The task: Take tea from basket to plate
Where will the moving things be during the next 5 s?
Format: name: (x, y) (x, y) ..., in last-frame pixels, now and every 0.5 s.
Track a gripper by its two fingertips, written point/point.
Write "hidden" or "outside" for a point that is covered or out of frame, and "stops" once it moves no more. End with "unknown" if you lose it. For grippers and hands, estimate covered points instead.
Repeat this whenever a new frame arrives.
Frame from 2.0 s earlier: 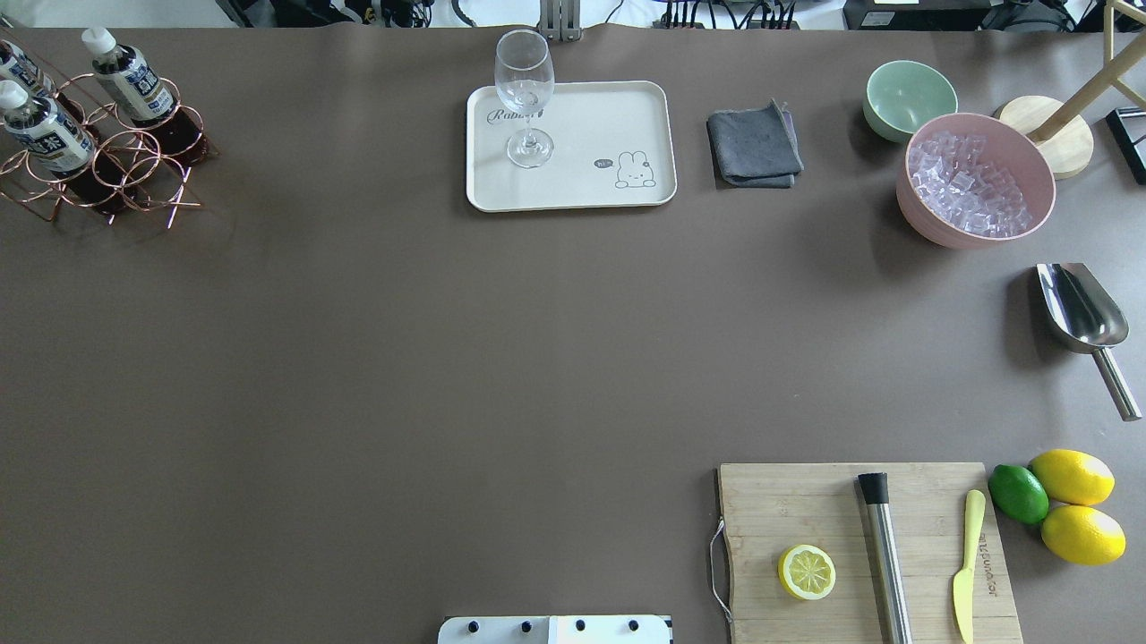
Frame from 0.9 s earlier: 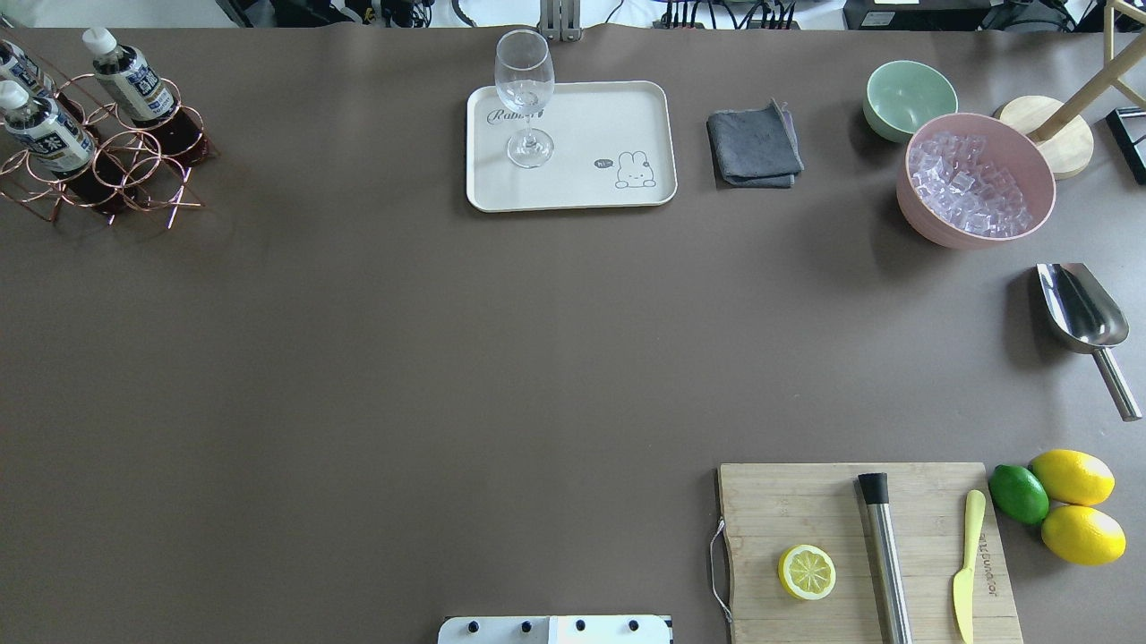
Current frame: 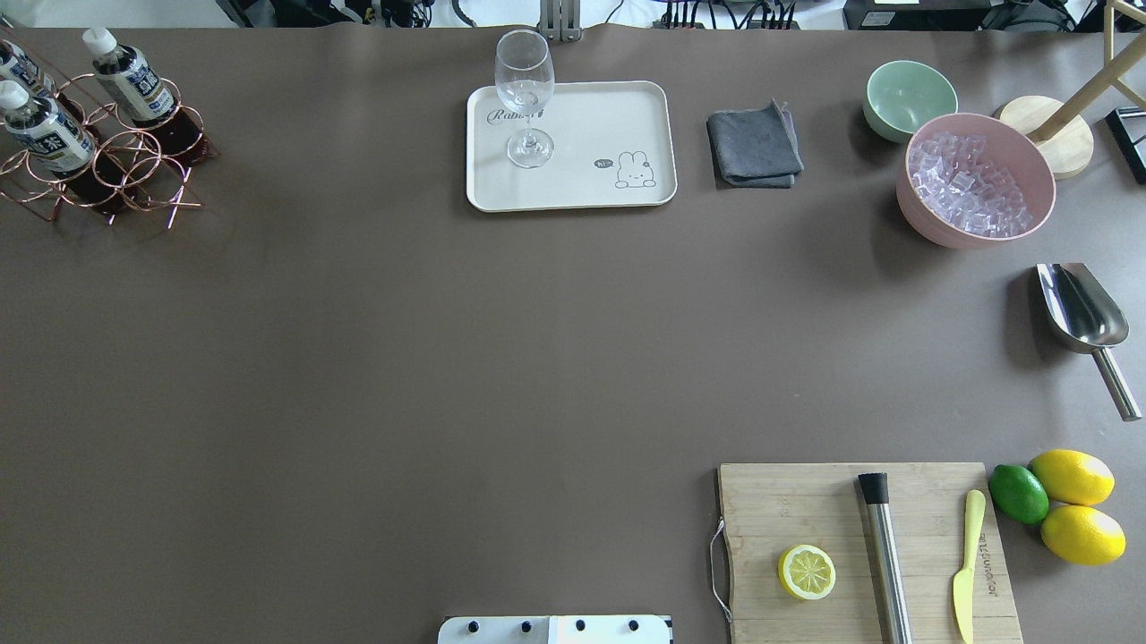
copper wire basket: (90, 147) (90, 147) (90, 147) (90, 147) (90, 147) (79, 140) (67, 132) (66, 130) (76, 131) (141, 173) (241, 249)
tea bottle with white cap: (145, 98) (145, 98) (145, 98) (145, 98) (145, 98) (127, 90) (108, 81) (108, 74) (125, 72) (221, 113) (341, 188)
tea bottle with white cap: (65, 150) (65, 150) (65, 150) (65, 150) (65, 150) (49, 148) (32, 145) (25, 147) (31, 150) (112, 182) (234, 262)
tea bottle with white cap: (32, 93) (32, 93) (32, 93) (32, 93) (32, 93) hidden hidden hidden hidden (64, 98) (172, 186)
robot's left gripper: outside outside outside outside outside outside outside outside outside outside (121, 56)/(118, 80)
robot's right gripper: outside outside outside outside outside outside outside outside outside outside (1144, 236)/outside

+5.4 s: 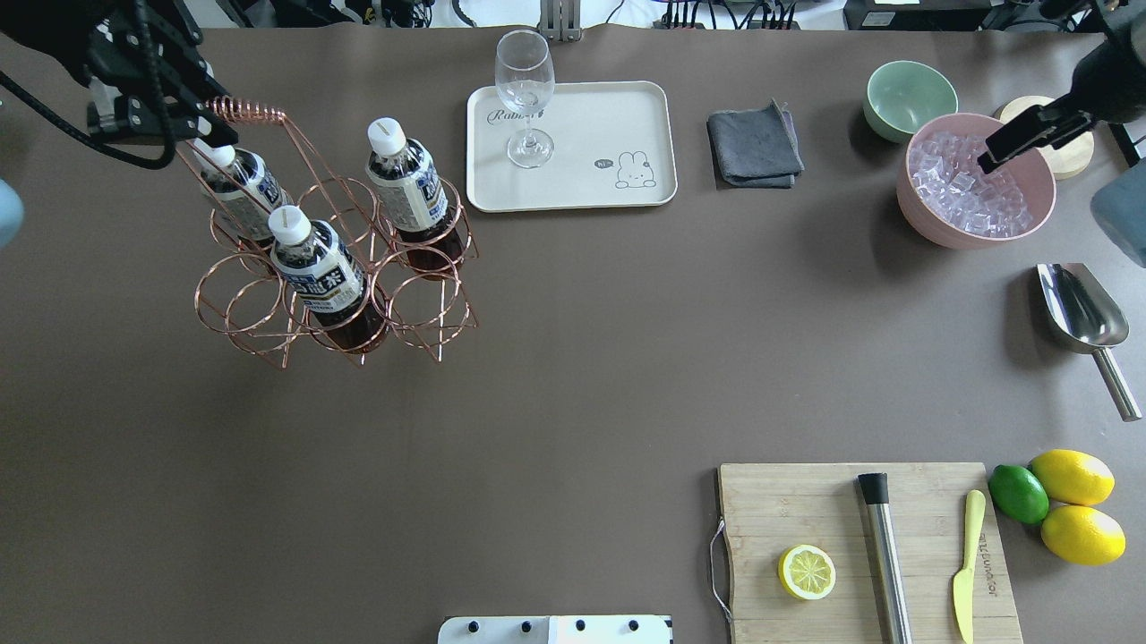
copper wire basket: (329, 263) (394, 316) (435, 336) (480, 327) (501, 353) (503, 366) stops
tea bottle with white cap: (415, 200) (477, 258) (513, 281) (552, 269) (571, 298) (574, 314) (573, 313) stops
tea bottle with white cap: (328, 281) (394, 335) (436, 356) (480, 347) (502, 377) stops
tea bottle with white cap: (252, 207) (317, 269) (360, 292) (405, 282) (423, 312) stops
robot's left gripper: (236, 113)/(234, 137) (340, 176)/(340, 199) (397, 210)/(398, 233) (444, 215)/(446, 237) (481, 250)/(484, 271) (489, 259)/(492, 280) (480, 258)/(483, 280) (472, 260)/(475, 282) stops
robot's right gripper: (989, 170)/(1053, 148) (864, 162)/(918, 134) (847, 202)/(886, 160) (739, 205)/(777, 157) (669, 214)/(709, 165) (642, 230)/(683, 182) (595, 261)/(640, 212) (566, 284)/(616, 235) (542, 298)/(592, 252) (531, 286)/(571, 247) (539, 269)/(558, 250)

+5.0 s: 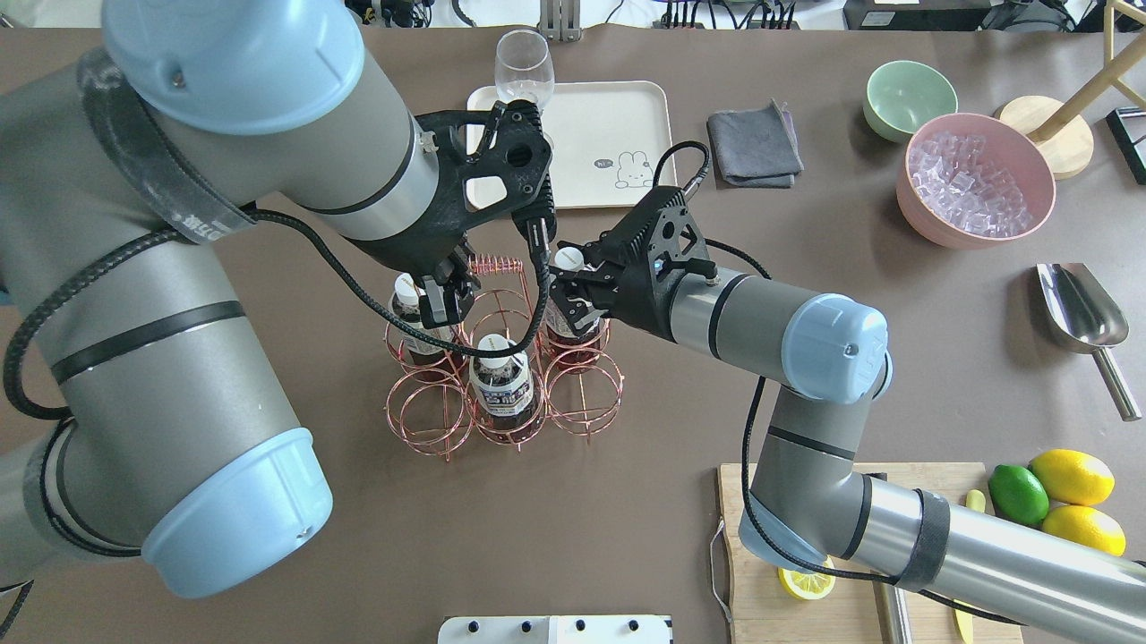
copper wire basket: (503, 363) (504, 362) (504, 352) (502, 326) (483, 300) (385, 252) (257, 193) (149, 140) (99, 122) (70, 121) (56, 127)
tea bottle with white cap: (573, 304) (575, 261) (597, 203) (651, 120) (670, 61) (654, 65) (639, 86) (634, 94) stops
tea bottle with white cap: (503, 383) (504, 382) (504, 372) (502, 350) (483, 323) (381, 269) (248, 202) (128, 145) (67, 128) (34, 130) (20, 138)
tea bottle with white cap: (423, 318) (424, 317) (424, 308) (423, 284) (402, 267) (300, 213) (169, 139) (66, 81) (25, 77) (7, 92) hidden
robot's left gripper: (469, 260)/(472, 282) (468, 257)/(471, 279) (467, 256)/(470, 278) (458, 239)/(462, 261) (424, 186)/(429, 208) (319, 105)/(323, 127) (125, 11)/(128, 34) outside outside outside outside
robot's right gripper: (539, 269)/(558, 250) (539, 213)/(561, 194) (540, 128)/(565, 110) (617, 28)/(641, 11) outside outside (613, 37)/(634, 25) (618, 37)/(639, 26) (619, 37)/(640, 26) (615, 32)/(637, 21) (599, 42)/(649, 16)

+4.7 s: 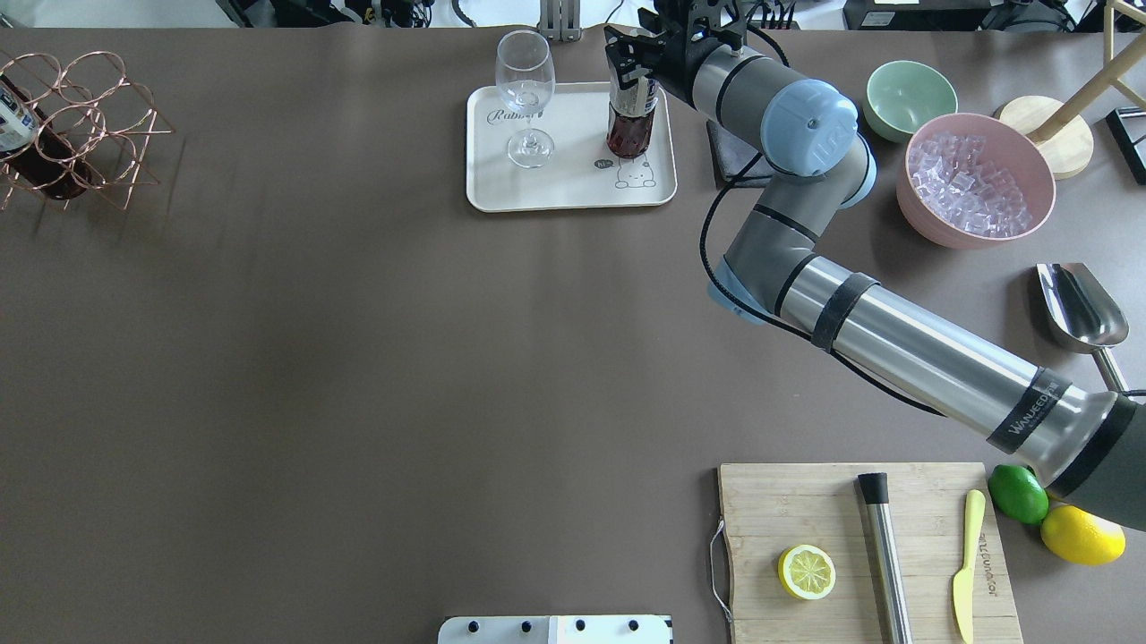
copper wire basket: (61, 125) (51, 129) (55, 144) (61, 149) stops
tea bottle with white cap: (23, 136) (17, 139) (18, 152) (22, 162) stops
tea bottle with white cap: (4, 100) hidden (2, 118) (5, 128) stops
robot's right gripper: (612, 31)/(637, 18) (595, 47)/(653, 16) (597, 3)/outside outside (816, 32)/(895, 12) (1007, 150)/(1087, 133) (1144, 218)/outside outside outside outside outside

